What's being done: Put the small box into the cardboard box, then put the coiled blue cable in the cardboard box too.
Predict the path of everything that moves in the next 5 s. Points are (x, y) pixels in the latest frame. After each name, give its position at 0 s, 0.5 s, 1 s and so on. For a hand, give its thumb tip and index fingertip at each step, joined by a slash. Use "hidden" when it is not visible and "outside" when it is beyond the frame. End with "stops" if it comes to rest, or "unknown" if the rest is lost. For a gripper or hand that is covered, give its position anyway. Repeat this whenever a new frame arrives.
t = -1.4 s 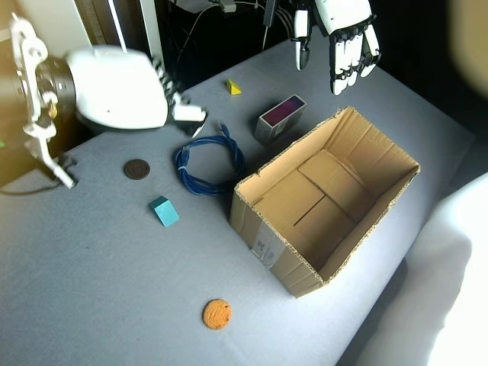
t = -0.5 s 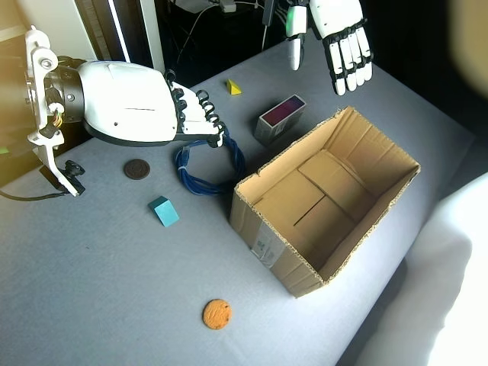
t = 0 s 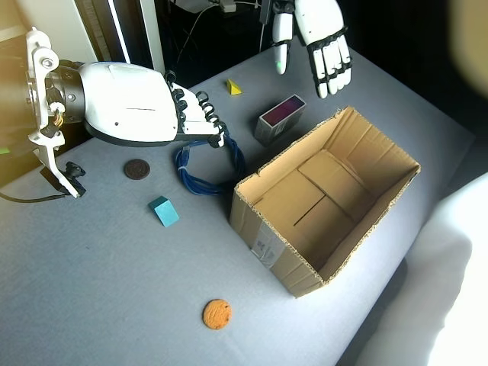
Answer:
small purple and white box: (280, 120) (280, 120) (279, 121) (279, 121) (279, 120) (279, 120) (278, 120) (274, 117) (277, 115) (291, 105) (316, 95)
right robot hand: (281, 72)/(323, 97) (276, 78)/(316, 103) (272, 83)/(310, 109) (273, 84)/(312, 109) (271, 88)/(311, 112) (267, 94)/(305, 120) (263, 100)/(298, 128) (258, 107)/(293, 134) (262, 104)/(296, 131) (282, 94)/(307, 114) (309, 84)/(330, 101)

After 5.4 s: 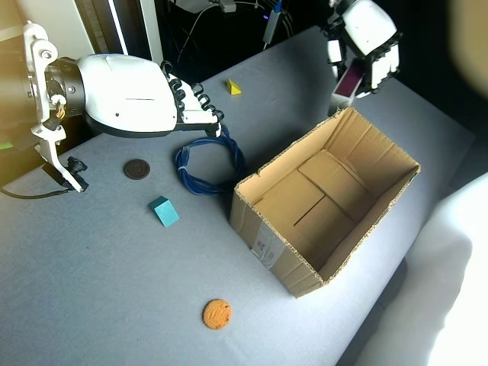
small purple and white box: (347, 87) (377, 83) (382, 91) (363, 111) (358, 119) (353, 127) (347, 135) (342, 141) stops
left robot hand: (180, 103)/(209, 115) (180, 103)/(208, 116) (180, 103)/(208, 115) (180, 102)/(210, 112) (180, 102)/(210, 112) (180, 102)/(210, 112) (181, 104)/(212, 114) (187, 110)/(221, 122) (190, 122)/(220, 135) (190, 134)/(213, 147) (190, 139)/(209, 151)
right robot hand: (338, 78)/(358, 95) (364, 71)/(389, 89) (368, 75)/(395, 95) (350, 88)/(375, 112) (345, 98)/(372, 123) (340, 108)/(370, 133) (338, 115)/(370, 141) (351, 108)/(383, 134) (354, 95)/(381, 122) (346, 80)/(369, 109) (324, 69)/(338, 99)

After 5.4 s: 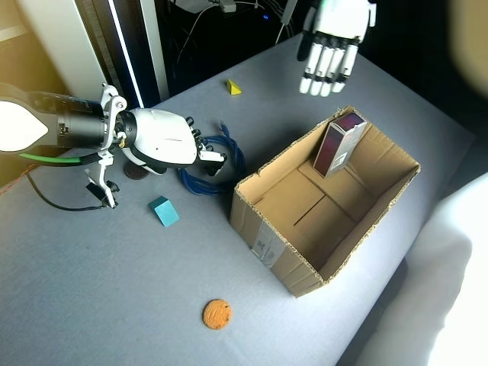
coiled blue cable: (210, 163) (210, 163) (210, 163) (210, 163) (206, 156) (202, 126) (232, 119) (270, 119) (303, 124) (313, 144) (324, 163)
left robot hand: (191, 141)/(209, 151) (195, 141)/(213, 151) (197, 142)/(215, 151) (196, 143)/(213, 152) (192, 139)/(202, 145) (190, 108)/(198, 113) (217, 99)/(227, 105) (252, 96)/(265, 103) (283, 98)/(296, 106) (293, 117)/(305, 125) (303, 135)/(315, 145)
right robot hand: (300, 60)/(303, 92) (281, 50)/(278, 79) (276, 48)/(271, 78) (271, 50)/(264, 78) stops

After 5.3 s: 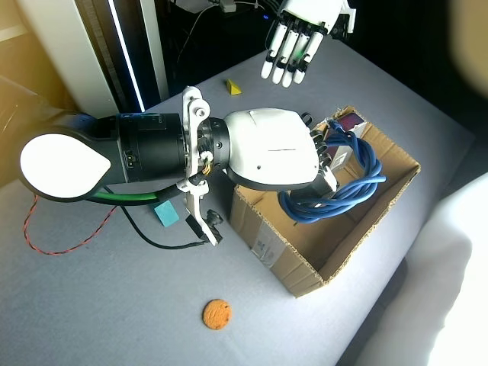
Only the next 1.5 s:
coiled blue cable: (330, 175) (332, 182) (321, 201) (321, 201)
left robot hand: (309, 146)/(320, 156) (307, 142)/(336, 158) (299, 126)/(332, 144) (287, 104)/(319, 117)
right robot hand: (271, 50)/(265, 77) (271, 50)/(264, 77) (268, 50)/(260, 78) (262, 52)/(254, 79)

